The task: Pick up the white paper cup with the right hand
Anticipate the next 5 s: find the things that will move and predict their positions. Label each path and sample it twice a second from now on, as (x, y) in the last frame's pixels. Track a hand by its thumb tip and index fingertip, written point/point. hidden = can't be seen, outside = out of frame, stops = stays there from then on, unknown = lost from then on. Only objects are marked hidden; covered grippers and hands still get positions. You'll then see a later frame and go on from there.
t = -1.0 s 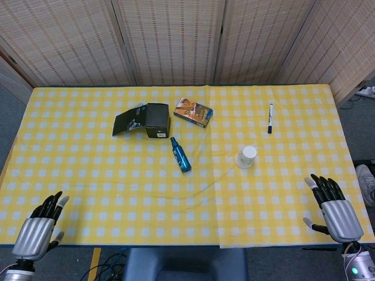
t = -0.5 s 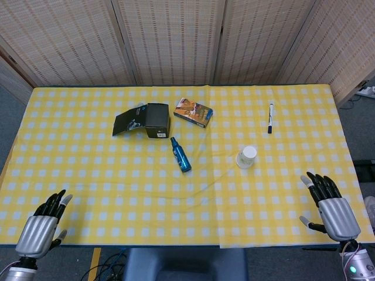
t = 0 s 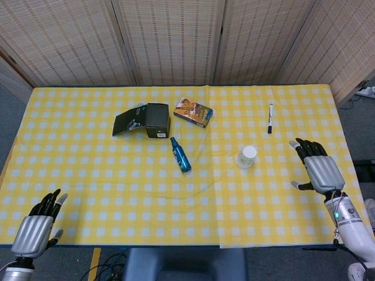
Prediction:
white paper cup: (246, 157) (246, 157) (246, 157) (246, 157) (246, 157) (246, 157) (247, 153) (243, 151) (227, 154) (222, 159) (222, 160)
left robot hand: (62, 230)/(67, 194) (60, 229)/(64, 193) (58, 229)/(62, 192) (57, 228)/(61, 192) (57, 227)/(61, 191) (58, 228)/(62, 192) (62, 229)/(66, 193) (63, 229)/(68, 193) (58, 228)/(61, 192) stops
right robot hand: (292, 182)/(290, 142) (265, 165)/(260, 136) (260, 165)/(256, 138) (255, 163)/(252, 140) (253, 163)/(249, 142) (252, 161)/(248, 144) (253, 158)/(249, 141) (248, 156)/(245, 138) (231, 159)/(228, 142) (225, 162)/(221, 145) (226, 166)/(220, 131)

